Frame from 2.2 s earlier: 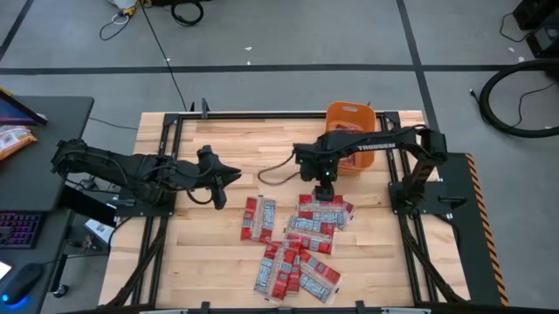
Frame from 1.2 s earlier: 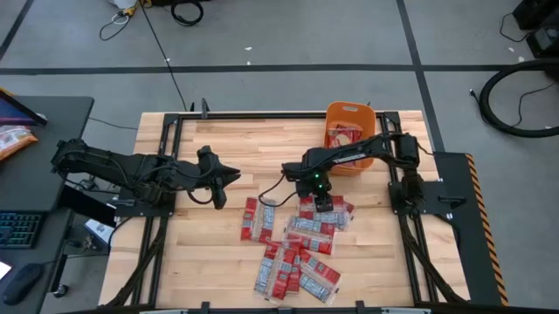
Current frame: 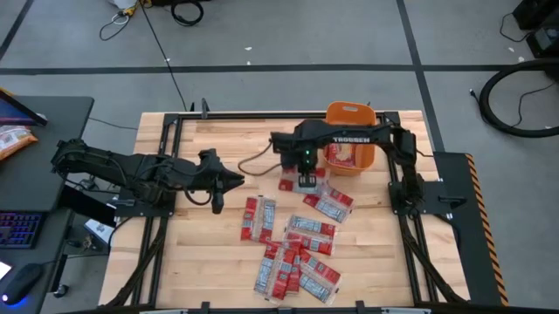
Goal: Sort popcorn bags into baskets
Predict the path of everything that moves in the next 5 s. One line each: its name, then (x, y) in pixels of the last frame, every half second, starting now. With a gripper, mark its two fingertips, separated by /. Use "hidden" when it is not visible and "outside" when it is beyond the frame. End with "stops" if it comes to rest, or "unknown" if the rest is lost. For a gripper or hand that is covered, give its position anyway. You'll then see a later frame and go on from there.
red popcorn bag: (302, 181) (301, 139) (326, 113) (344, 122) (353, 144) (347, 146) stops
robot's left gripper: (245, 177)/(246, 181) (244, 175)/(245, 179) (243, 168)/(244, 172) (243, 170)/(244, 173) (242, 172)/(244, 175) (241, 165)/(242, 168) (251, 178)/(253, 182) (256, 205)/(257, 208) (251, 214)/(250, 217) (256, 210)/(251, 218) (247, 215)/(243, 223)
robot's right gripper: (306, 172)/(306, 171) (304, 132)/(304, 131) (342, 99)/(343, 98) (352, 118)/(353, 118) (358, 138)/(362, 136) (352, 120)/(359, 116) (326, 132)/(331, 126) (309, 169)/(312, 161) (309, 174)/(313, 167) (310, 184)/(315, 176) (310, 183)/(315, 175)

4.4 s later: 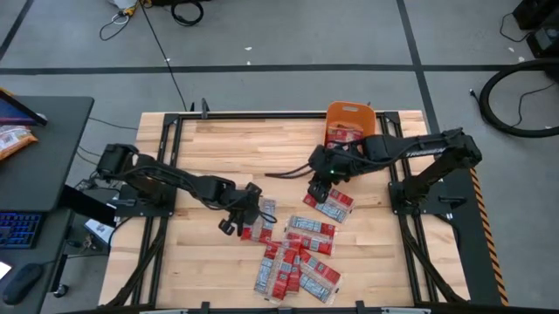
robot's left gripper: (255, 211)/(250, 218) (252, 212)/(247, 220) (249, 217)/(246, 225) (247, 219)/(246, 220) (246, 211)/(246, 211) (246, 203)/(247, 205) (241, 215)/(245, 217) (240, 223)/(248, 223) (233, 224)/(242, 223) (242, 227)/(250, 225) (243, 226)/(248, 225)
robot's right gripper: (310, 183)/(315, 176) (310, 183)/(315, 175) (310, 181)/(315, 173) (310, 181)/(314, 173) (307, 181)/(311, 172) (305, 176)/(309, 168) (308, 164)/(310, 155) (309, 166)/(307, 157) stops

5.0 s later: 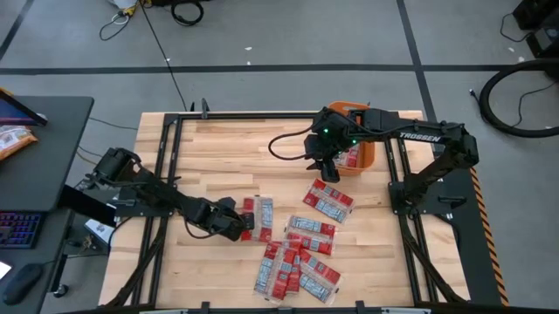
red popcorn bag: (257, 219) (260, 219) (263, 220) (266, 220) (269, 216) (271, 210) (273, 203) (276, 196) (295, 159) (332, 117) (341, 140)
robot's left gripper: (243, 226)/(248, 225) (246, 227)/(246, 227) (249, 225)/(249, 225) (254, 225)/(254, 225) (258, 220)/(258, 220) (262, 214)/(262, 214) (263, 210)/(263, 210) (255, 199)/(260, 204) (252, 184)/(258, 189) (256, 177)/(261, 181) (257, 179)/(262, 184)
robot's right gripper: (307, 170)/(305, 160) (307, 173)/(304, 163) (292, 187)/(288, 179) (278, 197)/(274, 189) (276, 199)/(271, 188) (275, 198)/(271, 189) (277, 193)/(277, 192) (285, 186)/(285, 184) (306, 142)/(306, 140) (345, 116)/(346, 114) (353, 133)/(353, 131)

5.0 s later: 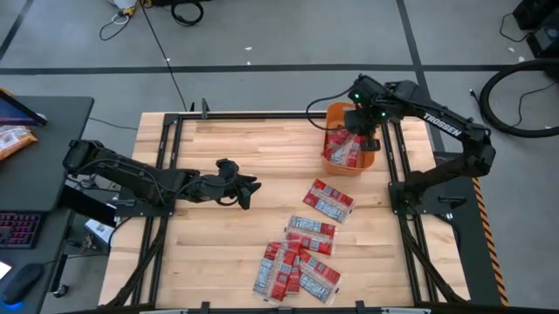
red popcorn bag: (274, 273) (274, 273) (274, 273) (274, 273) (274, 273) (274, 273) (274, 273) (274, 273) (274, 274) (273, 260) (262, 232)
robot's left gripper: (257, 179)/(262, 184) (257, 180)/(262, 185) (258, 181)/(263, 186) (264, 186)/(268, 191) (270, 197)/(273, 201) (290, 213)/(294, 217) (284, 228)/(290, 233) (278, 243)/(283, 250) (278, 266)/(280, 275) (279, 254)/(283, 262) (271, 229)/(277, 236)
robot's right gripper: (353, 133)/(353, 131) (361, 136)/(360, 133) (360, 119)/(362, 109) (337, 124)/(339, 115) (325, 145)/(324, 136) (324, 168)/(320, 159) (326, 192)/(324, 182) (326, 210)/(325, 200) (329, 225)/(329, 215) stops

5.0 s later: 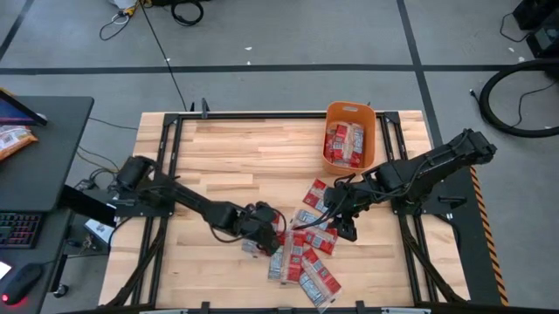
robot's left gripper: (271, 229)/(277, 236) (249, 244)/(252, 254) (247, 247)/(253, 253) (245, 241)/(250, 244) (245, 237)/(254, 238) (245, 235)/(255, 236) (249, 242)/(258, 244) (248, 223)/(258, 226) (252, 207)/(261, 210) (255, 215)/(263, 220) (257, 222)/(257, 223)
robot's right gripper: (328, 228)/(328, 218) (325, 225)/(325, 215) (325, 226)/(325, 216) (325, 226)/(324, 215) (321, 224)/(320, 214) stops

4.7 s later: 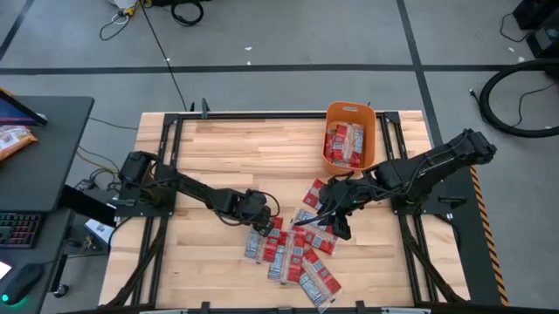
red popcorn bag: (264, 239) (265, 241) (266, 244) (267, 245) (269, 244) (269, 241) (271, 239) (278, 216) (296, 174) (323, 140) (347, 132)
robot's left gripper: (255, 220)/(261, 224) (261, 225)/(261, 225) (250, 255)/(251, 256) (252, 259)/(253, 259) (256, 256)/(256, 257) (258, 251)/(258, 251) (258, 250)/(258, 251) (263, 243)/(263, 243) (276, 233)/(277, 234) (281, 224)/(281, 224) (281, 224)/(281, 224)
robot's right gripper: (318, 225)/(318, 215) (317, 223)/(316, 212) (298, 237)/(297, 227) (287, 234)/(287, 224) (277, 234)/(278, 222) (278, 230)/(278, 224) (280, 225)/(280, 225) (284, 203)/(284, 203) (306, 166)/(306, 166) (338, 131)/(338, 131) (360, 127)/(360, 126)

